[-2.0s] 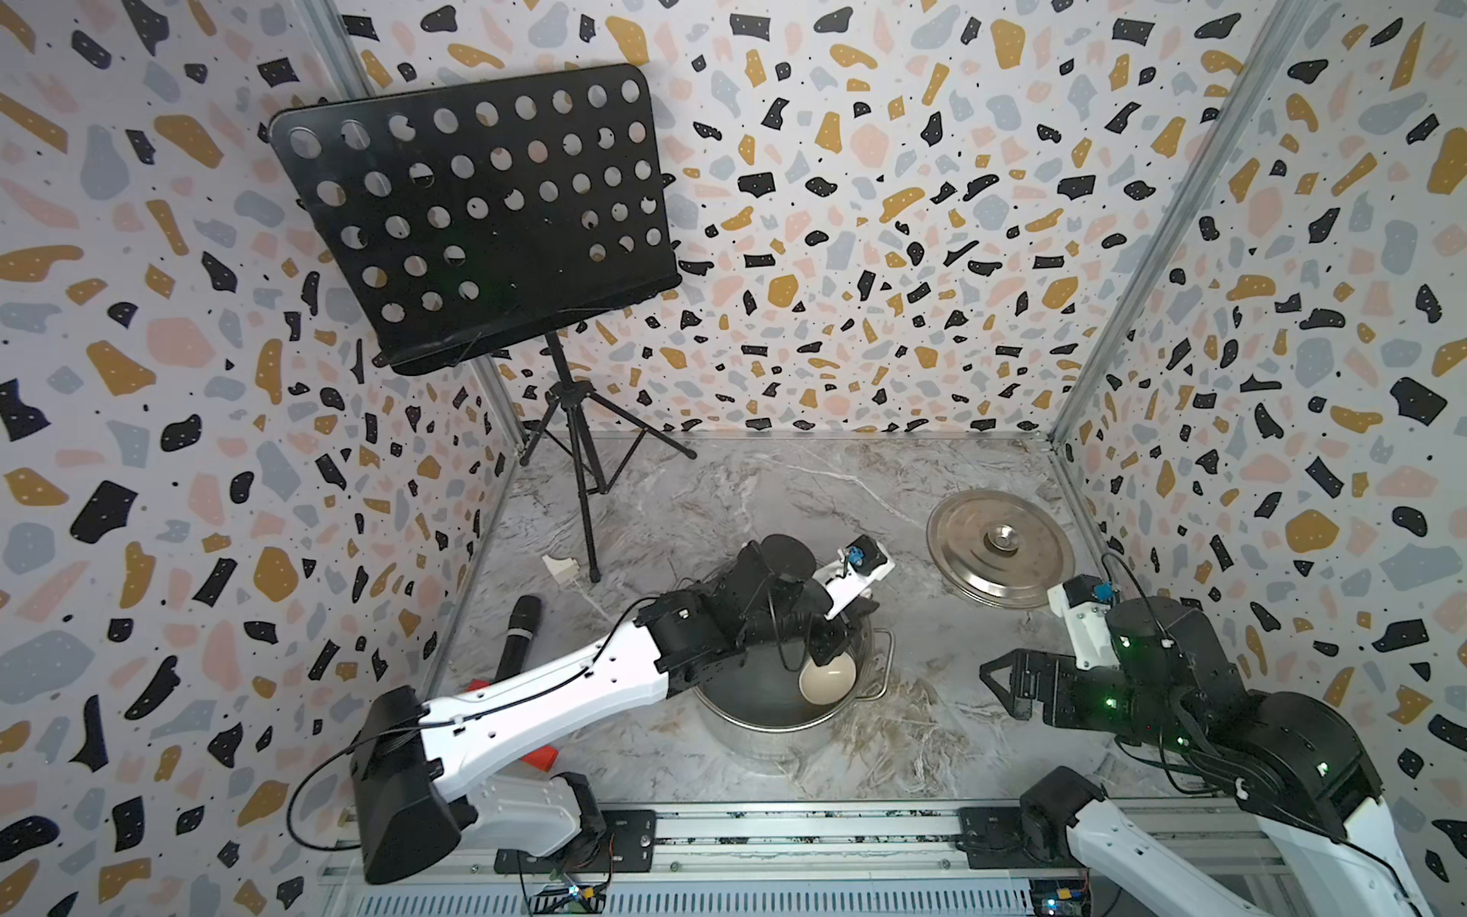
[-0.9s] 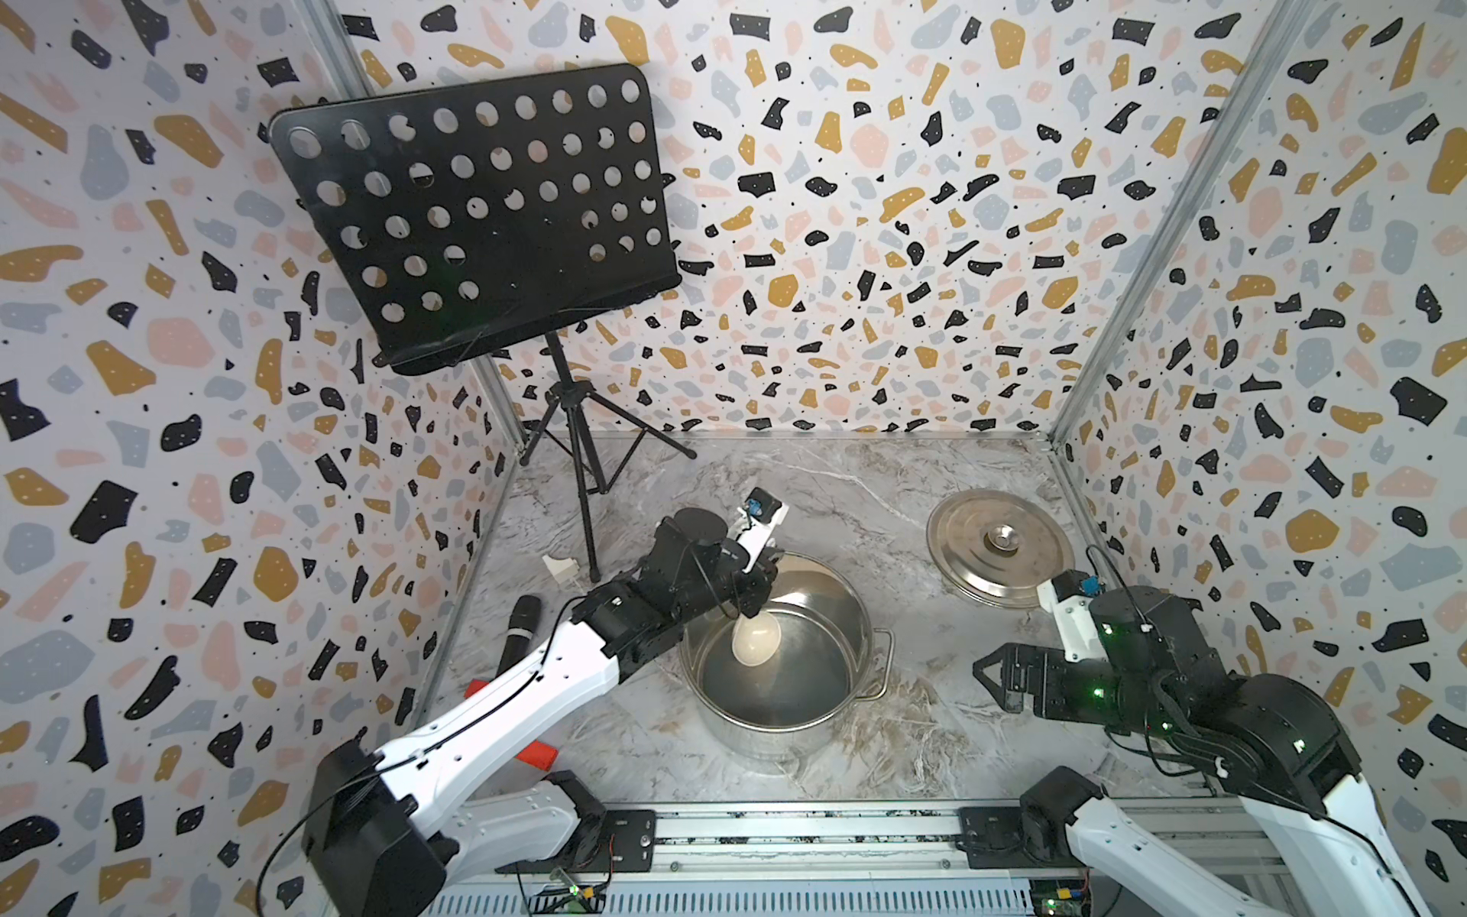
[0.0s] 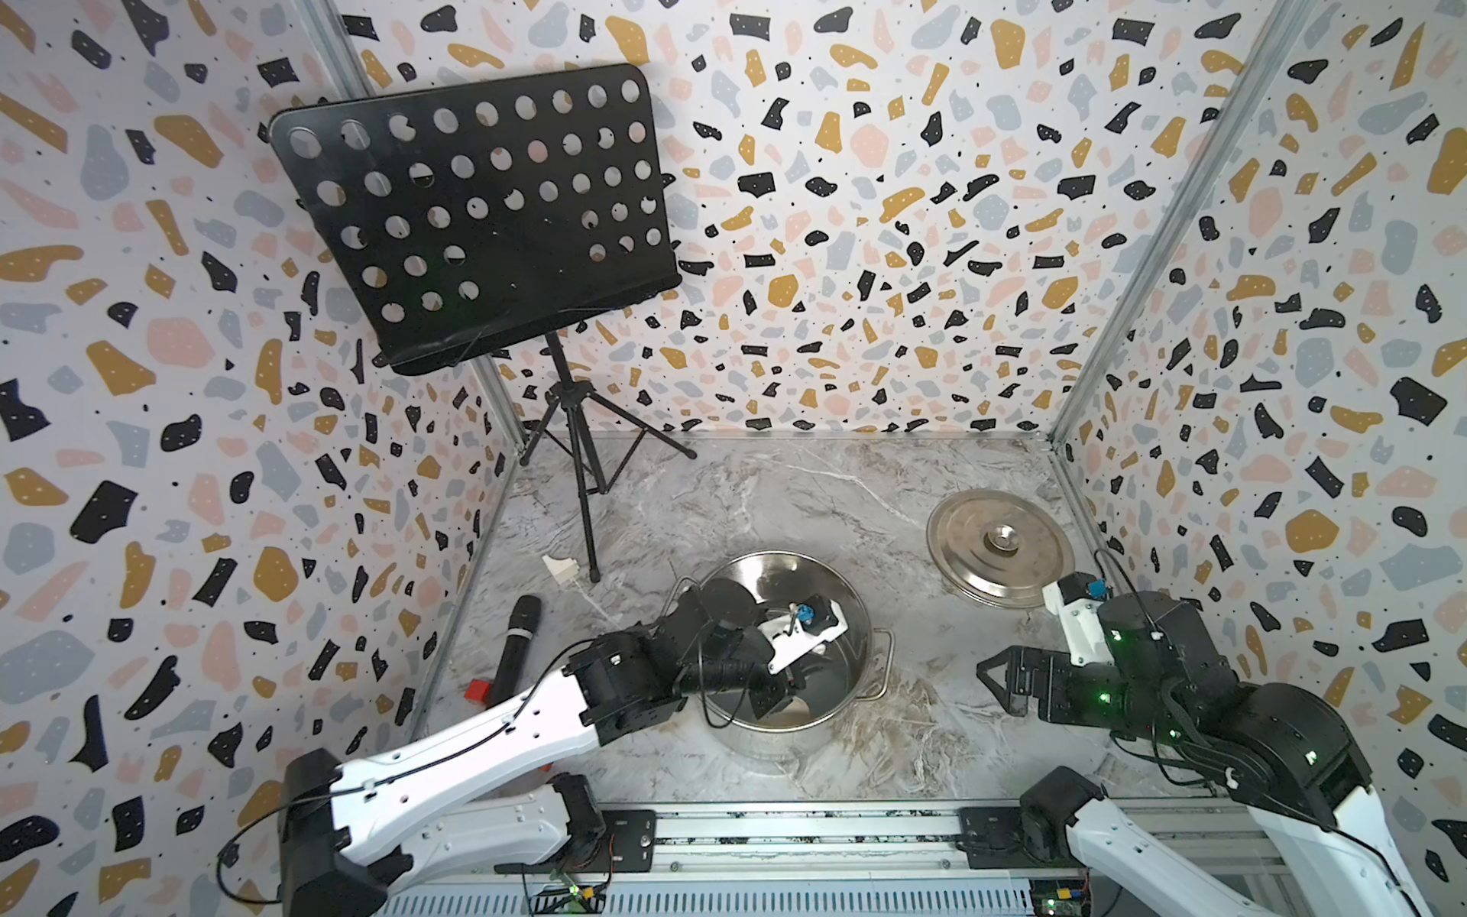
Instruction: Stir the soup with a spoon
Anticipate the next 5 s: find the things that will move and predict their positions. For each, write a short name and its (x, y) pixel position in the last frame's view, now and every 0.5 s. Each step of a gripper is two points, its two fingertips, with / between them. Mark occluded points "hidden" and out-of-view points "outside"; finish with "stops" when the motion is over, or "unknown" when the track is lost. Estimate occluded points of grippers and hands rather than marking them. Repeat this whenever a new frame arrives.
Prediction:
cream long-handled spoon: (784, 695) (724, 672) (778, 631) (811, 661) (748, 690) (739, 653) (811, 653) (776, 688) (728, 668) (769, 622) (828, 665)
robot's left gripper: (826, 656)/(829, 662) (750, 612)/(753, 616) (790, 541)/(794, 545) (877, 608)/(879, 613) (782, 651)/(784, 657) (759, 572)/(763, 575) (852, 567)/(855, 571) (830, 654)/(832, 660) (749, 612)/(753, 616) (797, 550)/(801, 553) (882, 611)/(884, 617)

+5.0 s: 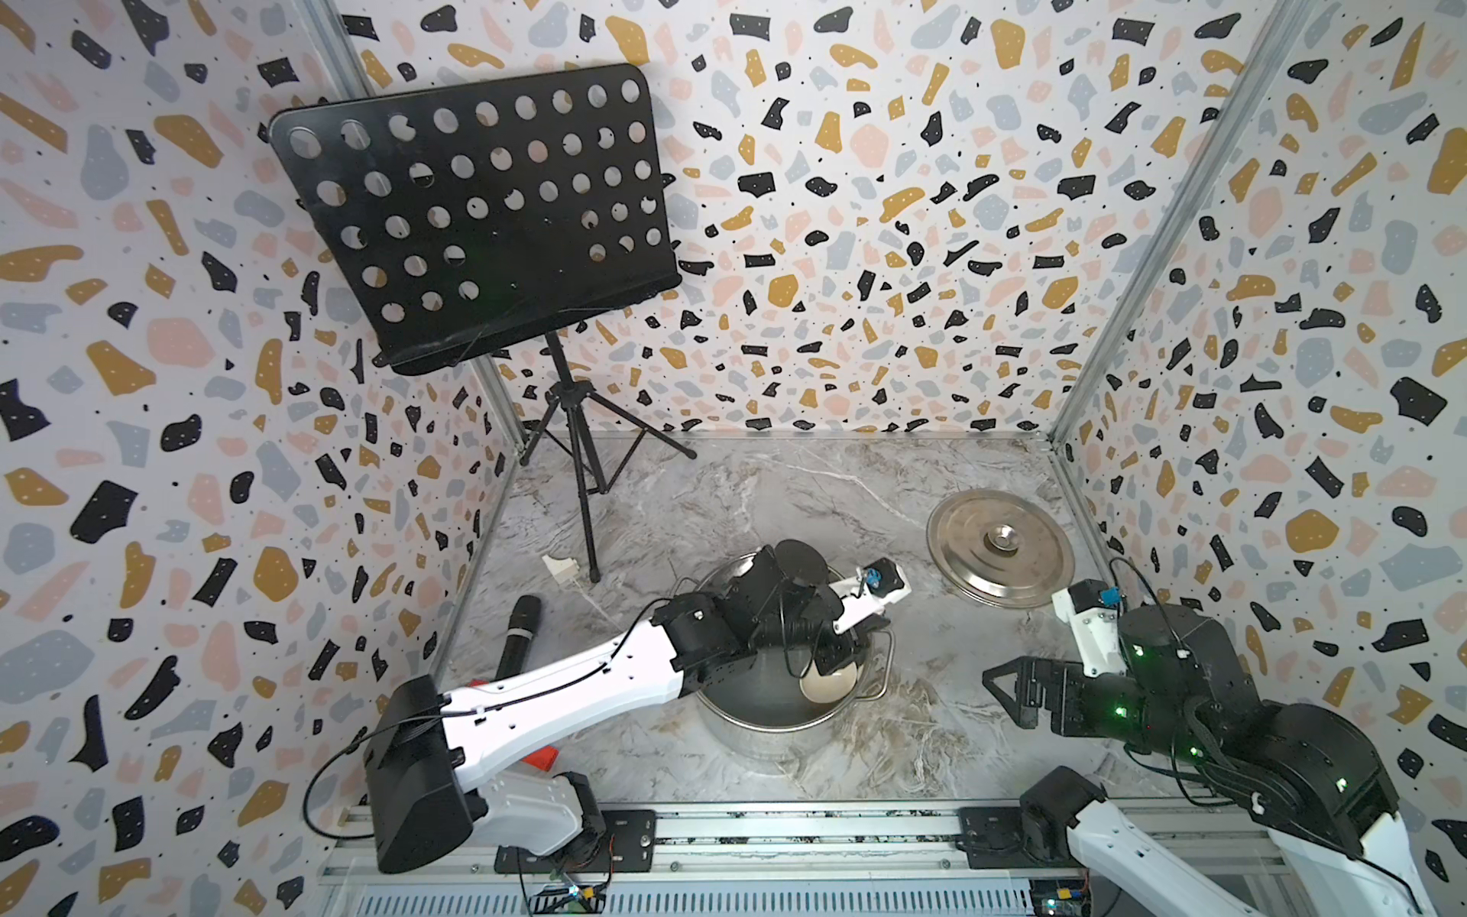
cream long-handled spoon: (832, 669) (765, 700) (758, 651) (801, 637) (797, 674) (767, 692) (770, 688) (773, 683) (783, 660) (800, 619) (802, 613)
robot's left gripper: (884, 618)/(886, 623) (814, 670)/(816, 676) (762, 585)/(766, 589) (852, 554)/(855, 558) (846, 635)/(849, 641) (768, 611)/(771, 616) (796, 540)/(800, 544) (858, 599)/(861, 605) (811, 657)/(812, 663) (831, 693)/(830, 697) (834, 692)/(833, 696)
robot's right gripper: (983, 677)/(1045, 681) (981, 677)/(1043, 682) (978, 675)/(1040, 681) (979, 676)/(1042, 681) (980, 675)/(1043, 681) (969, 663)/(1032, 670) (968, 661)/(1031, 666) (971, 647)/(1034, 654) (896, 603)/(934, 614) (853, 589)/(866, 602) (798, 609)/(810, 618)

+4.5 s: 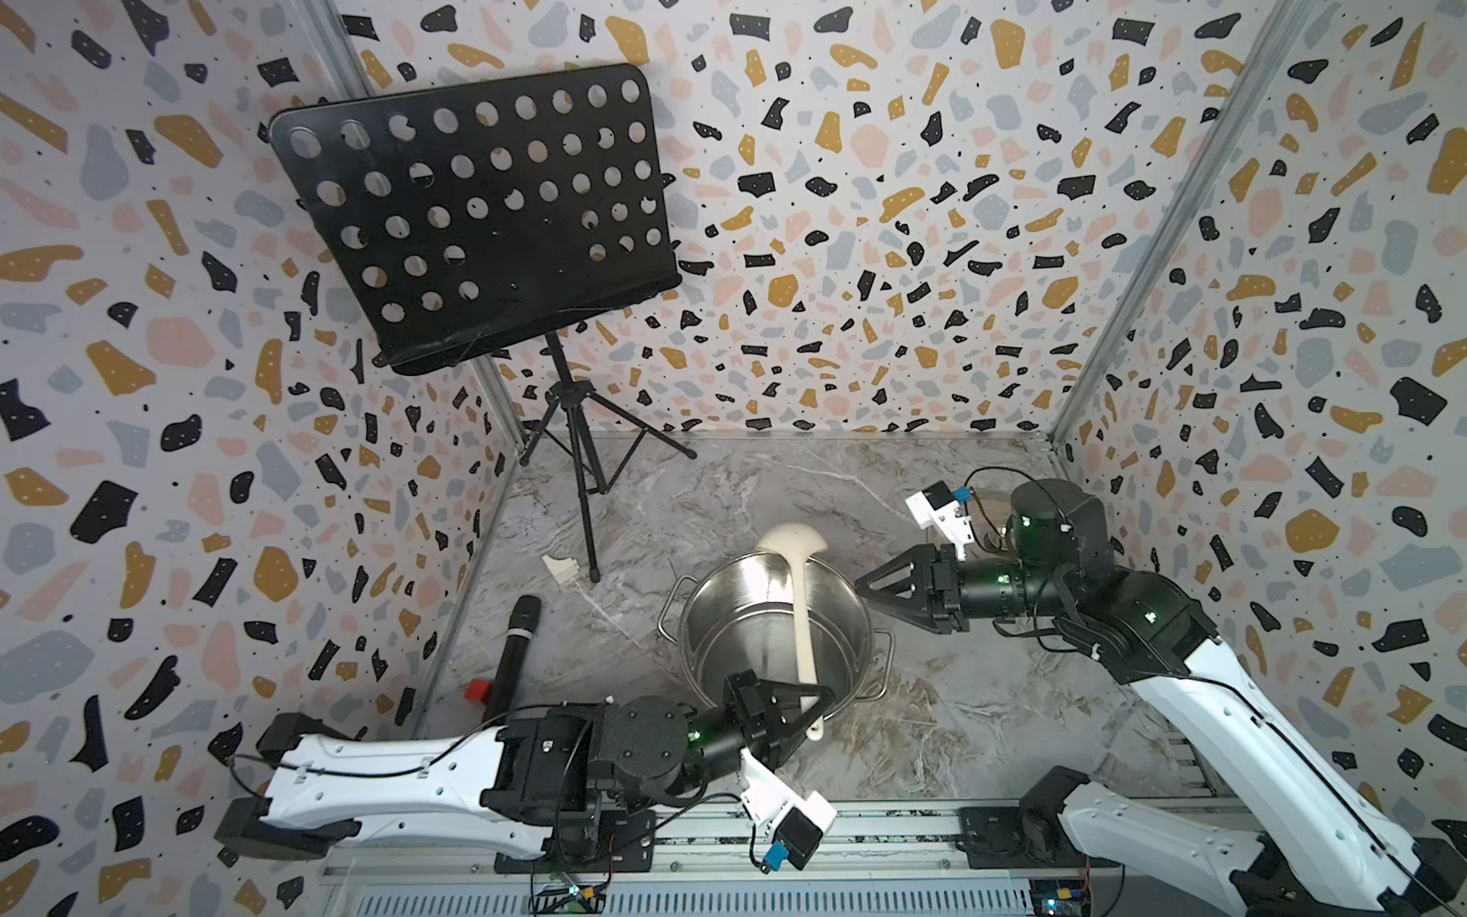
cream long-handled spoon: (800, 619) (802, 613) (805, 608) (944, 552) (955, 600) (924, 621) stops
robot's left gripper: (830, 693)/(829, 697) (834, 692)/(833, 696) (835, 689)/(831, 700) (735, 557)/(787, 629) (642, 552)/(719, 591) (628, 554)/(706, 586) (616, 558)/(694, 586) (609, 548)/(685, 568) (559, 546)/(635, 546) (543, 584)/(609, 572) (577, 572)/(638, 568)
robot's right gripper: (857, 587)/(870, 601) (801, 608)/(814, 618) (795, 607)/(797, 609) (958, 527)/(960, 529) (945, 604)/(948, 606) (916, 622)/(919, 624) (904, 631)/(907, 632) (908, 637)/(925, 644) (937, 582)/(986, 594) (965, 581)/(1025, 578) (958, 584)/(1014, 582)

